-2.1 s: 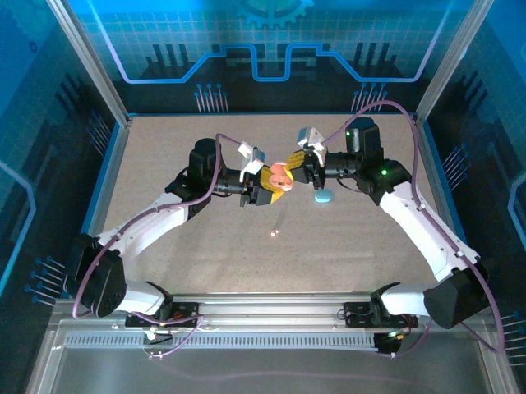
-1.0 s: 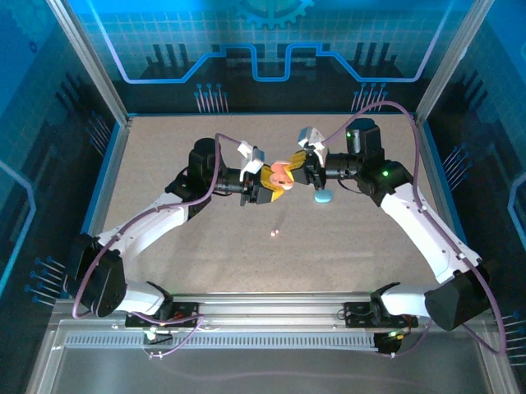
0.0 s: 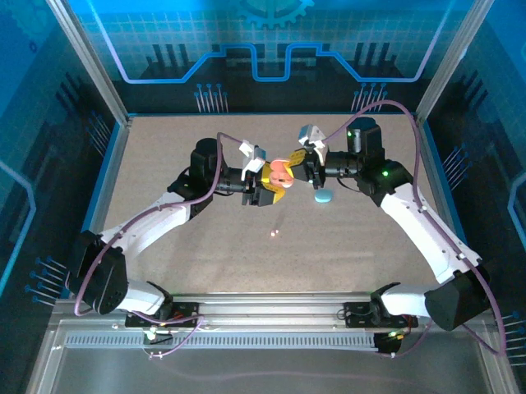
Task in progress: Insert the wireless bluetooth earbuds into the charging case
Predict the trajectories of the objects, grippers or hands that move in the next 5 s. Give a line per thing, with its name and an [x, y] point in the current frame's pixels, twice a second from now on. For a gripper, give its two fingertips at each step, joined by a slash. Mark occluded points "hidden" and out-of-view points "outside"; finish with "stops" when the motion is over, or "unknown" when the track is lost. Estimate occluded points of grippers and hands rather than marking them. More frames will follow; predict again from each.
pink charging case: [281, 172] [281, 171] [281, 170] [281, 169] [274, 169] [263, 166] [255, 163] stops
pink earbud: hidden hidden hidden hidden [265, 195] [265, 195] [265, 195] hidden [266, 196] [270, 201] [275, 206]
robot's left gripper: [284, 177]/[284, 192] [285, 173]/[286, 188] [285, 175]/[286, 187] [285, 176]/[286, 186] [281, 176]/[283, 185] [261, 166]/[265, 175] stops
robot's right gripper: [285, 165]/[286, 163] [285, 165]/[286, 163] [285, 164]/[286, 161] [285, 165]/[287, 161] [294, 157]/[302, 146] [304, 169]/[310, 170] [267, 209]/[274, 208] [261, 193]/[270, 191] [262, 193]/[270, 190] [276, 208]/[283, 204] [288, 208]/[297, 206]

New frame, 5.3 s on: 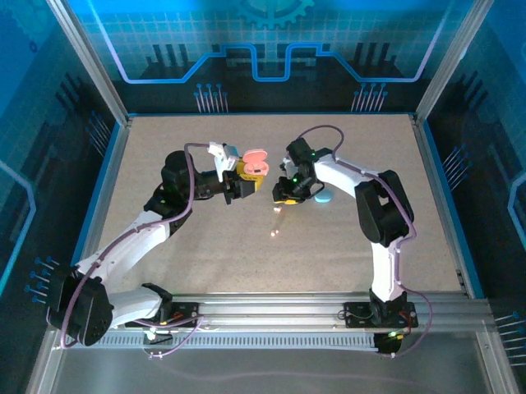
pink earbud: [277, 209] [276, 209] [269, 210] [265, 214] [267, 223] [268, 226] [269, 228] [269, 231] [269, 234] [266, 234] [288, 208]
robot's right gripper: [276, 201]/[285, 202] [274, 207]/[282, 209] [264, 204]/[271, 205] [259, 208]/[266, 209] [259, 218]/[266, 218] [266, 226]/[273, 226] [264, 220]/[273, 218] [264, 228]/[271, 226] [265, 233]/[270, 231] [265, 231]/[268, 231] [289, 202]/[292, 202]

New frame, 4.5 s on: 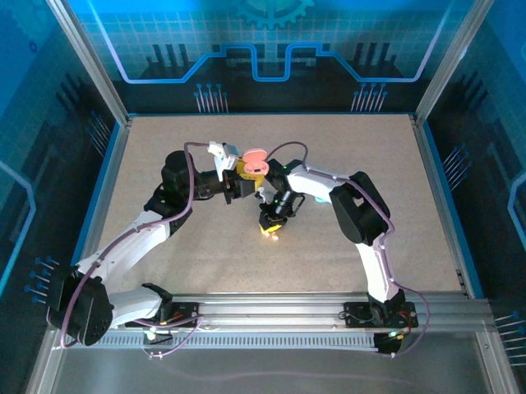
pink charging case: [256, 163] [259, 163] [268, 170] [275, 174] [279, 174] [283, 173] [283, 174] [283, 174] [270, 164] [263, 160] [262, 160]
pink earbud: [266, 234] [288, 208] [299, 187] [300, 180] hidden hidden hidden [288, 177] [275, 168] [269, 164] [267, 164]
robot's left gripper: [258, 167]/[262, 176] [261, 168]/[267, 175] [267, 174]/[273, 180] [279, 184]/[284, 191] [282, 179]/[287, 186] [285, 178]/[290, 186] [286, 177]/[290, 185] [286, 177]/[290, 186] [274, 169]/[279, 178] [263, 161]/[269, 171] [262, 162]/[268, 172]
robot's right gripper: [265, 231]/[268, 230] [289, 201]/[293, 202] [300, 186]/[304, 186] [302, 176]/[306, 176] [290, 174]/[294, 174] [290, 174]/[294, 174] [290, 174]/[295, 174] [288, 172]/[297, 171] [310, 176]/[318, 178] [277, 231]/[285, 231] [265, 246]/[272, 245]

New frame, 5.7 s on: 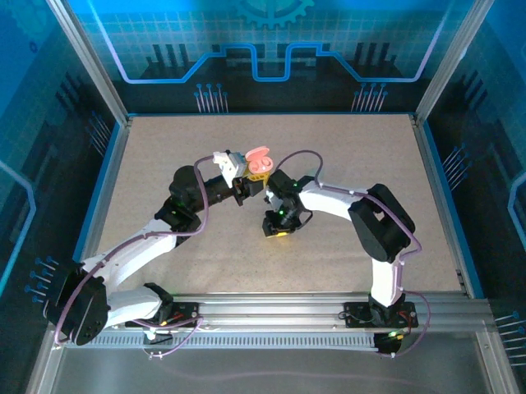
pink charging case: [259, 160] [258, 159] [257, 159] [256, 158] [256, 158] [256, 158] [256, 158] [258, 159] [265, 163] [272, 166] [277, 168]
pink earbud: [265, 163] [264, 163] [263, 162] [263, 162] [262, 162] [262, 162] [262, 162] [264, 162] [270, 166] [277, 169] [281, 172]
pink earbud: hidden hidden hidden [271, 223] [277, 221] [284, 222] [289, 226] [289, 226] hidden hidden hidden
robot's left gripper: [261, 162]/[268, 172] [260, 161]/[266, 171] [259, 161]/[266, 170] [259, 160]/[265, 170] [258, 160]/[265, 170] [258, 160]/[265, 170] [258, 160]/[265, 170] [258, 160]/[265, 170] [258, 160]/[265, 170] [263, 163]/[270, 172] [283, 174]/[289, 183]
robot's right gripper: [268, 235]/[277, 234] [265, 226]/[274, 226] [262, 220]/[271, 220] [265, 220]/[271, 219] [268, 220]/[273, 220] [281, 219]/[286, 219] [285, 224]/[290, 222] [285, 224]/[291, 223] [286, 225]/[291, 223] [300, 188]/[304, 188] [294, 165]/[298, 166]

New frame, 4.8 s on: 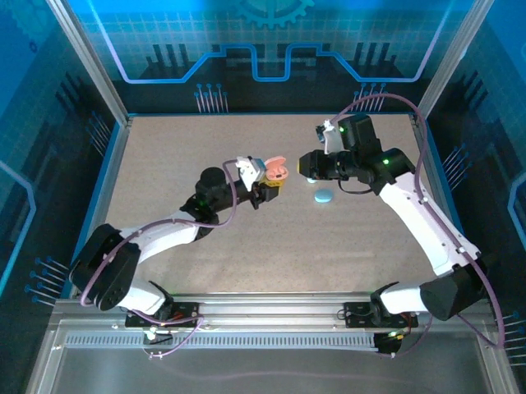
robot's left gripper: [277, 171]/[283, 180] [287, 172]/[293, 181] stops
robot's right gripper: [299, 167]/[303, 167] [290, 163]/[294, 164] [285, 165]/[289, 165] [279, 169]/[283, 170] [279, 171]/[283, 171] [278, 171]/[283, 171] [277, 171]/[283, 171] [275, 172]/[281, 172] [276, 171]/[282, 171] stops

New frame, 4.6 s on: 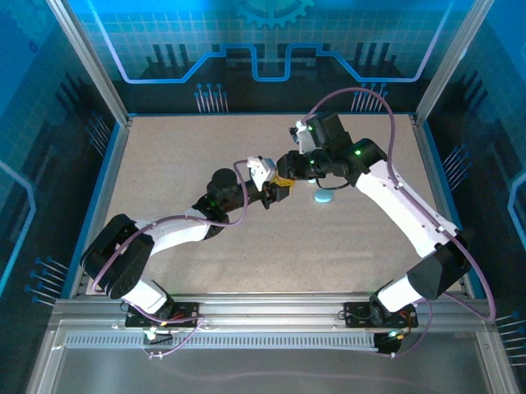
pink charging case: [285, 170] [285, 170] [285, 170] [285, 170] [287, 169] [289, 177] [289, 177] [288, 175] [286, 175] [287, 181] [286, 191]
robot's left gripper: [288, 171]/[294, 180] [288, 171]/[294, 180] [288, 171]/[294, 180] [288, 171]/[293, 180] [288, 171]/[294, 180] [292, 179]/[296, 189] [290, 175]/[295, 185] [290, 174]/[294, 184] [289, 172]/[294, 183] [285, 167]/[293, 183] [264, 159]/[278, 178]
robot's right gripper: [279, 170]/[284, 170] [278, 171]/[284, 170] [277, 172]/[283, 172] [279, 170]/[288, 170] [295, 160]/[304, 160] [293, 151]/[305, 154] [289, 167]/[298, 170] [287, 173]/[293, 177] [287, 172]/[290, 175] [286, 174]/[289, 177] [286, 187]/[290, 190]

